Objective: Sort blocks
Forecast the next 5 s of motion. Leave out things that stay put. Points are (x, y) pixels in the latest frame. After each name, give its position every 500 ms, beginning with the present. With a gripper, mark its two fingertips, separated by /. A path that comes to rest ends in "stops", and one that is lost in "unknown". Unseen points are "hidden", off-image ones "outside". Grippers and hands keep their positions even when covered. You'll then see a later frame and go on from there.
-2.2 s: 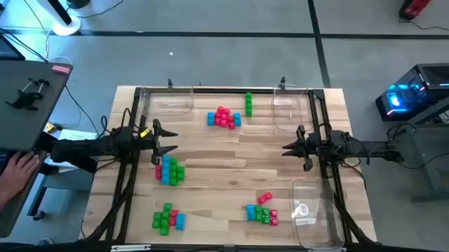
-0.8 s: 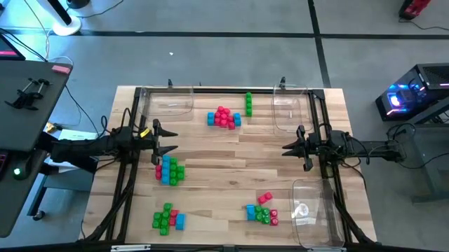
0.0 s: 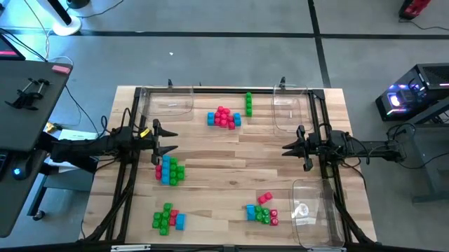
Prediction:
red brick: (265, 198) (265, 198) (265, 198) (265, 198) (265, 198) hidden hidden hidden hidden (301, 205) (301, 206)
robot's right gripper: (282, 149)/(282, 149) (282, 149)/(282, 149) (282, 147)/(282, 147) (290, 140)/(290, 140) (269, 186)/(267, 181) (266, 197)/(264, 189) (266, 195)/(263, 187) (264, 191)/(263, 189) (286, 176)/(286, 176) (316, 200)/(316, 198) (317, 218)/(318, 210)

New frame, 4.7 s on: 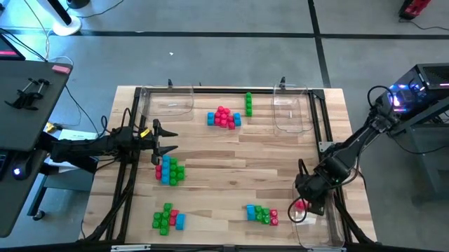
red brick: (274, 217) (274, 217) (274, 217) (274, 217) (273, 217) (273, 217) (273, 217) hidden hidden hidden (279, 165)
robot's left gripper: (178, 136)/(178, 146) (175, 132)/(173, 141) (166, 118)/(159, 123) (196, 129)/(189, 136) (195, 148)/(188, 155) (191, 144)/(191, 153) (194, 143)/(197, 151) (194, 143)/(197, 151) (194, 142)/(197, 150) stops
robot's right gripper: (315, 206)/(317, 200) (295, 214)/(296, 208) (267, 191)/(267, 186) (267, 209)/(267, 208) (271, 218)/(271, 218) (272, 234)/(272, 234) (277, 222)/(277, 222) (272, 199)/(272, 199) (278, 171)/(278, 171) (277, 161)/(285, 157) (273, 163)/(283, 161)

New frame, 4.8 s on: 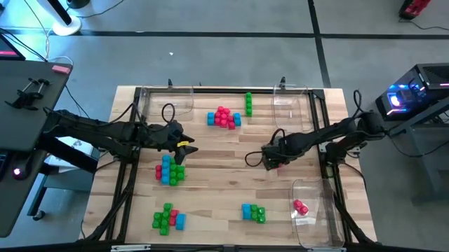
red brick: (279, 162) (280, 170) (281, 178) hidden hidden (316, 211) stops
red brick: (217, 118) (217, 118) (217, 118) (217, 118) (217, 118) (217, 118) (217, 118) (217, 118) (217, 118) (217, 118) (220, 129)
robot's left gripper: (195, 141)/(198, 149) (194, 137)/(198, 144) (193, 135)/(198, 142) (193, 135)/(198, 142) (193, 135)/(198, 143) (202, 122)/(207, 127) (215, 110)/(219, 116) (217, 111)/(220, 114) (216, 107)/(216, 107) (216, 108)/(216, 108) (216, 111)/(216, 111)
robot's right gripper: (274, 163)/(283, 160) (279, 160)/(280, 160) (278, 171)/(278, 170) (319, 204)/(320, 203) (312, 214)/(316, 206) (243, 162)/(248, 156) (243, 150)/(245, 143) (244, 147)/(248, 141) stops

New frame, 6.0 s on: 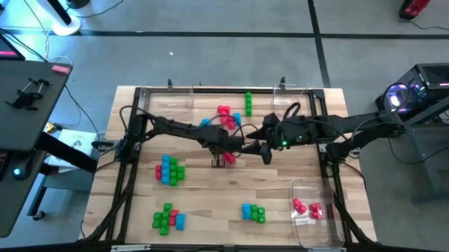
red brick: (229, 157) (229, 157) (230, 157) (230, 156) (230, 155) (230, 146) (233, 146) (236, 146) (236, 145) (252, 160) (268, 176)
robot's left gripper: (219, 147)/(219, 147) (224, 157)/(223, 159) (236, 151)/(232, 162) (234, 154)/(228, 165) (231, 155)/(230, 159) (232, 134)/(231, 139) (236, 147)/(236, 152) (236, 143)/(235, 148) (238, 143)/(237, 148) (234, 142)/(233, 152) (209, 138)/(209, 148)
robot's right gripper: (243, 145)/(246, 138) (255, 138)/(257, 130) (254, 136)/(256, 129) (254, 135)/(257, 127) (254, 137)/(256, 130) (244, 149)/(246, 138) (238, 149)/(240, 138) (239, 150)/(240, 140) (239, 144)/(239, 140) (239, 142)/(239, 142) (259, 153)/(259, 153)

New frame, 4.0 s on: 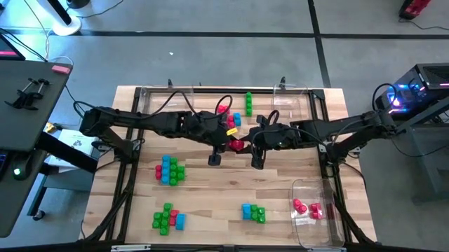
red brick: (236, 145) (252, 160) (268, 176) (280, 185) (291, 190) (299, 195) stops
red brick: hidden hidden (224, 118) (224, 118) (224, 118) (224, 118) (224, 118) (225, 119) (225, 132) (224, 165) (220, 167)
robot's left gripper: (238, 143)/(237, 148) (234, 142)/(233, 152) (209, 138)/(209, 148) (209, 140)/(209, 148) (218, 124)/(220, 133) (227, 115)/(230, 123) (222, 115)/(222, 115) (225, 114)/(225, 114) (224, 131)/(224, 131) (225, 164)/(225, 164) (210, 167)/(210, 167)
robot's right gripper: (239, 144)/(239, 140) (239, 142)/(239, 142) (259, 153)/(259, 153) (312, 197)/(312, 197) (318, 203)/(321, 196) (304, 196)/(310, 185) (292, 182)/(298, 172) (291, 181)/(297, 171) (291, 181)/(297, 171) (287, 176)/(294, 166) (283, 167)/(290, 157)

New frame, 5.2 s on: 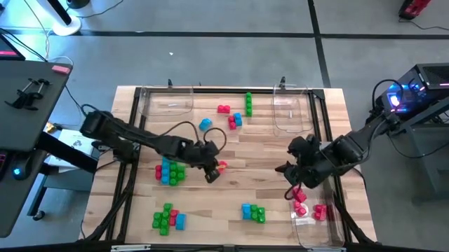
red brick: (220, 167) (221, 165) (220, 165) (226, 152) (230, 147) (231, 149) (231, 149) (264, 174) hidden hidden (314, 195)
robot's left gripper: (217, 165)/(218, 167) (218, 159)/(224, 168) (215, 162)/(220, 170) (230, 151)/(230, 155) (232, 144)/(231, 149) (233, 147)/(232, 152) (233, 146)/(232, 154) (208, 136)/(207, 149) (211, 129)/(211, 139) (218, 120)/(220, 130) (222, 107)/(226, 116)
robot's right gripper: (281, 163)/(288, 152) (283, 159)/(290, 149) (283, 159)/(290, 149) (266, 156)/(272, 145) (237, 153)/(240, 139) (234, 150)/(235, 142) (235, 146)/(235, 146) (254, 153)/(254, 153) (319, 202)/(319, 202) (317, 205)/(321, 195) (288, 188)/(295, 178)

